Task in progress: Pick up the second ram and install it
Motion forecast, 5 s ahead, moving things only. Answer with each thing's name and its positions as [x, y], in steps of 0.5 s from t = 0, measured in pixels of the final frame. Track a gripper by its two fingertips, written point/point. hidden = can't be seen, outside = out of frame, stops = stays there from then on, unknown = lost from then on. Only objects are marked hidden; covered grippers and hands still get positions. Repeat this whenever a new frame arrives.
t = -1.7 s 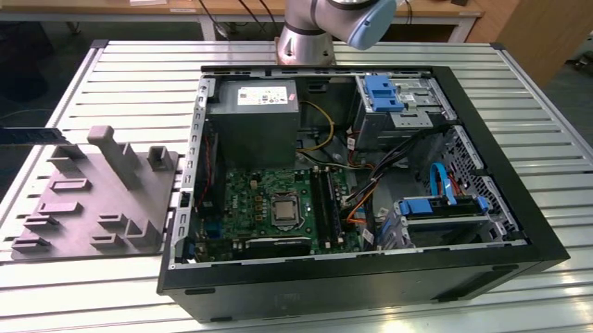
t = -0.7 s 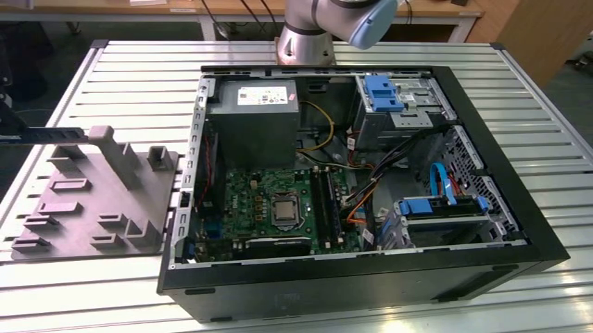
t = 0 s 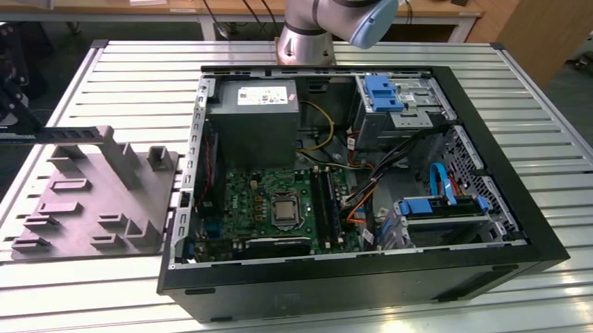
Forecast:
blue RAM stick: [40, 136] [53, 135] [66, 135] [79, 134] [92, 134] [104, 133] [116, 133] [129, 133] [141, 132] [155, 132] [169, 131]
gripper: [36, 138]/[35, 139] [49, 137]/[49, 138] [63, 137]/[62, 138] [77, 137]/[76, 138] [89, 136]/[89, 137] [102, 136]/[102, 137] [115, 135]/[115, 136] [128, 135]/[127, 136] [140, 134]/[140, 135] [153, 134]/[153, 135] [166, 134]/[165, 135]

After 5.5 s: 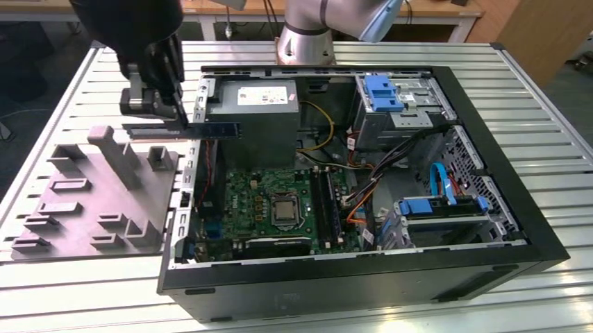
blue RAM stick: [183, 131] [194, 131] [209, 130] [224, 130] [238, 130] [253, 129] [268, 129] [282, 129] [287, 129] [288, 132] [288, 137]
gripper: [179, 133]/[179, 134] [193, 133]/[192, 134] [206, 132]/[206, 133] [221, 132]/[221, 133] [235, 131]/[235, 132] [250, 131]/[250, 132] [268, 131]/[268, 132] [284, 131]/[284, 131] [287, 131]/[287, 131] [287, 133]/[287, 134] [287, 138]/[287, 139]

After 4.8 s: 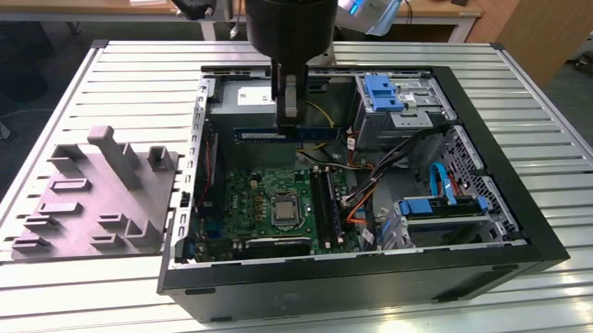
blue RAM stick: [288, 135] [288, 140] [288, 144] [288, 149] [288, 154] [288, 157] stops
gripper: [287, 136]/[287, 137] [287, 141]/[287, 142] [287, 146]/[287, 147] [286, 150]/[286, 151] [286, 154]/[286, 155] [286, 158]/[286, 159] stops

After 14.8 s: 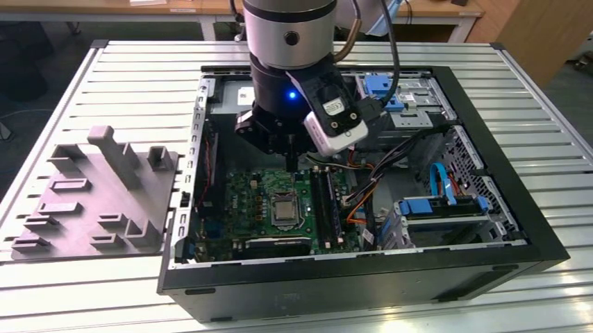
blue RAM stick: [292, 168] [297, 168] [302, 168] [306, 169] [311, 169] [313, 170] [313, 171] stops
gripper: [294, 171]/[293, 171] [297, 171]/[296, 171] [303, 171]/[302, 171] [309, 171]/[308, 171] [313, 171]/[312, 171] [315, 172]/[314, 172] stops

